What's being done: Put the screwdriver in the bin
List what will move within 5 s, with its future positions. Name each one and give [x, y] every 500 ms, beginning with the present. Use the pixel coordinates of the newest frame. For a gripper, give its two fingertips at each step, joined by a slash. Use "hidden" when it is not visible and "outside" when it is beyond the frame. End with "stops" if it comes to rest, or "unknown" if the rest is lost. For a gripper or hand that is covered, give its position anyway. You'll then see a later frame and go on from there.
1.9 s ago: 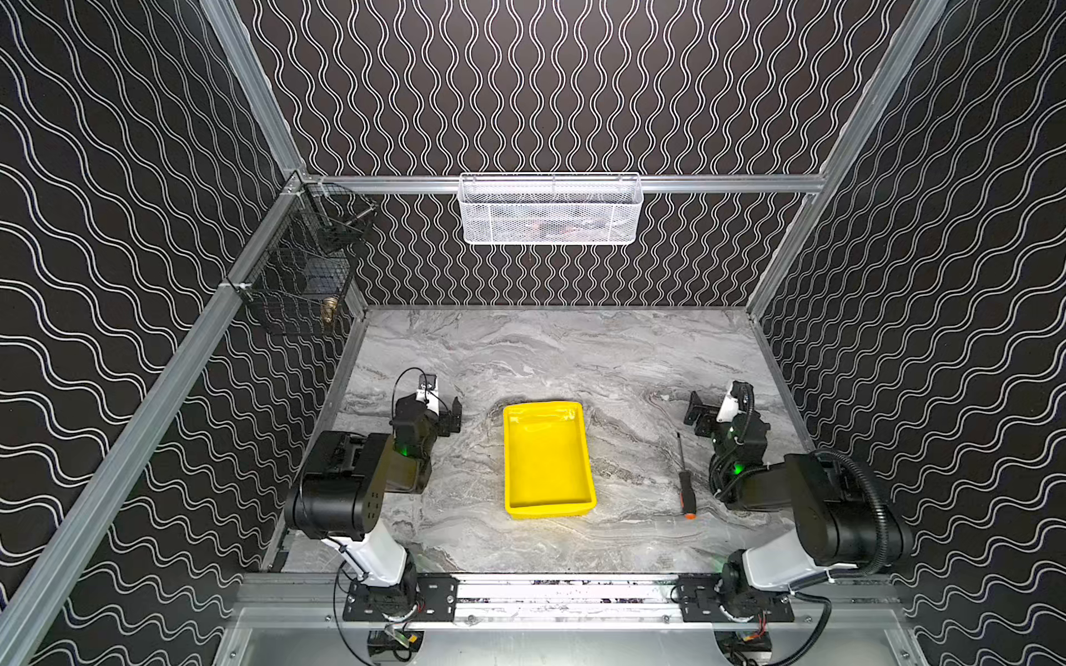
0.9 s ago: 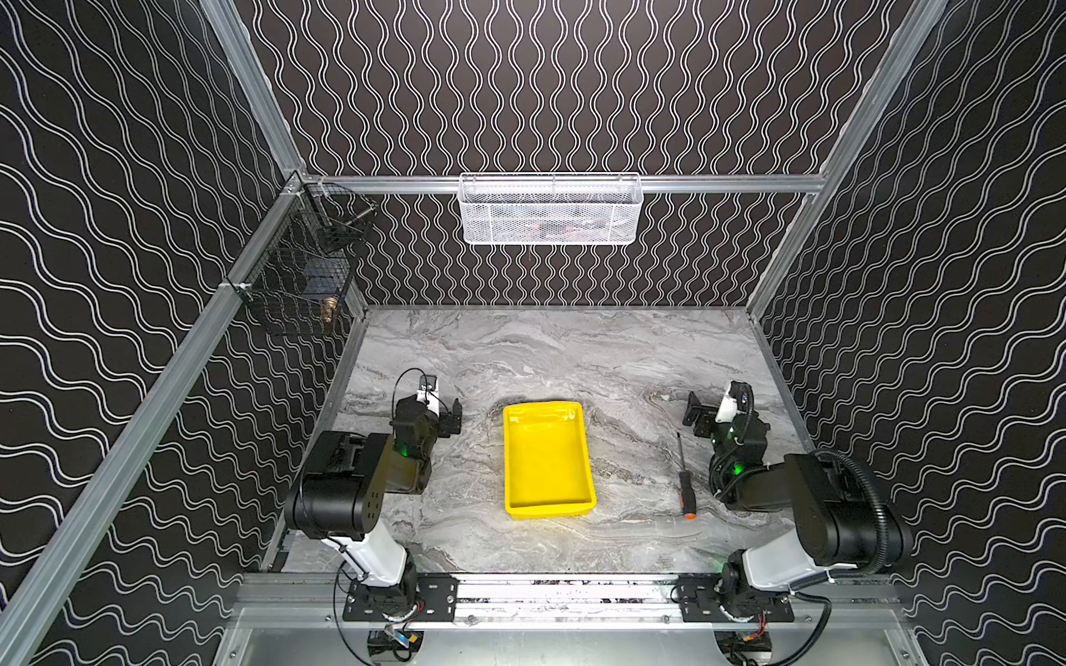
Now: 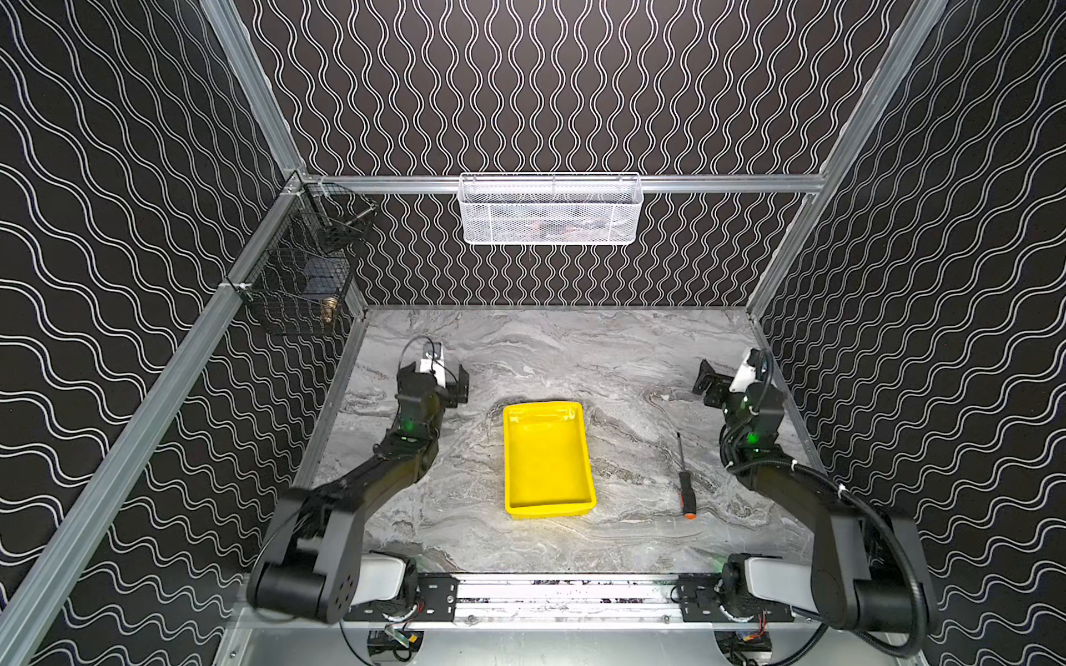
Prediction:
black screwdriver with orange cap: [686, 480] [686, 480] [686, 480] [686, 480] [686, 480] [686, 480] [686, 480] [685, 478] [682, 472] [673, 453] [636, 429]
left gripper: [413, 365]/[463, 368] [410, 321]/[466, 323] [421, 348]/[474, 349] [433, 374]/[482, 376] [435, 383]/[484, 385] [433, 383]/[482, 385] [433, 383]/[481, 385] [432, 383]/[480, 385] [430, 383]/[478, 385] [424, 382]/[473, 381] [417, 380]/[467, 378]
right gripper: [703, 363]/[751, 360] [703, 368]/[755, 360] [690, 414]/[738, 407] [677, 459]/[722, 454] [672, 478]/[714, 474] [672, 482]/[710, 477] [676, 483]/[702, 479] [676, 482]/[696, 481] [673, 475]/[692, 475] [666, 455]/[683, 455] [629, 430]/[646, 429]

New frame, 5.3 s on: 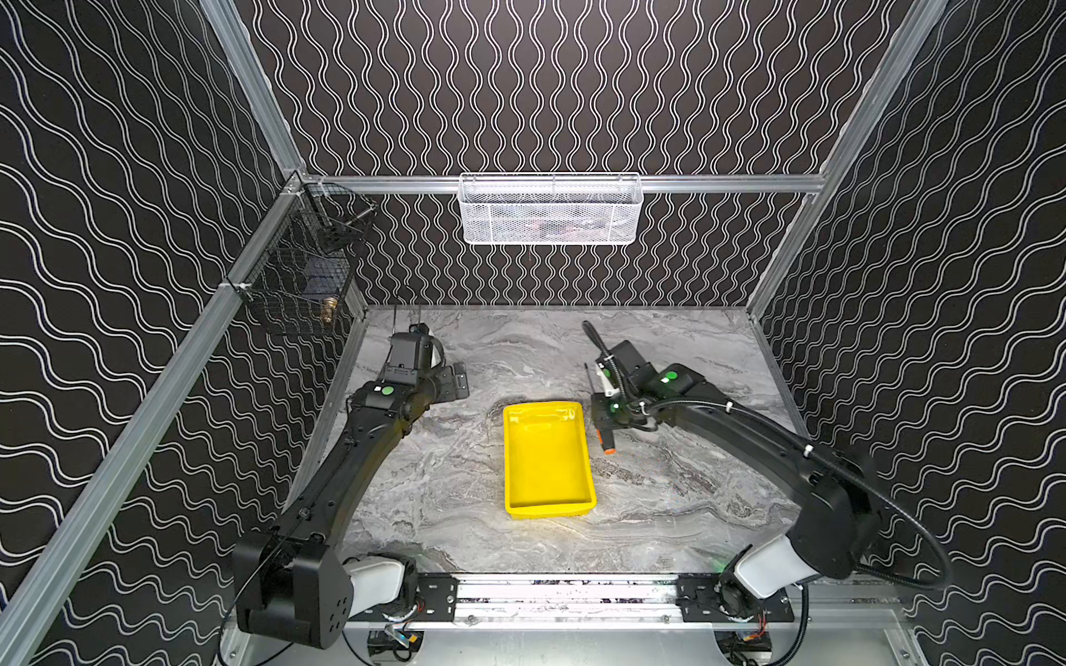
black screwdriver with orange cap: [601, 413] [554, 438] [546, 461] stops
right gripper: [595, 415]/[611, 411] [546, 439]/[563, 433] [538, 462]/[554, 455] [539, 466]/[559, 458] [537, 461]/[562, 450] [543, 440]/[575, 427] [601, 395]/[643, 388] [660, 388]/[707, 387] [701, 384]/[753, 388] [710, 387]/[761, 394] [695, 398]/[744, 403]

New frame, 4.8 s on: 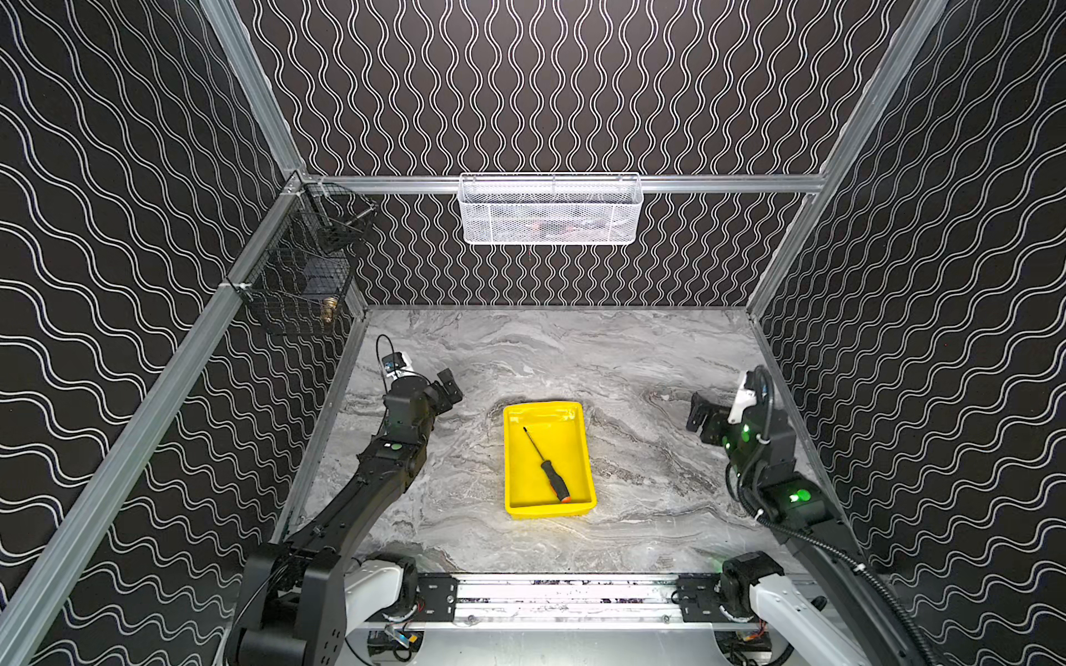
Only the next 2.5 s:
left gripper: [396, 381]/[448, 373] [397, 388]/[449, 383] [400, 393]/[452, 392] [405, 396]/[456, 398] stops

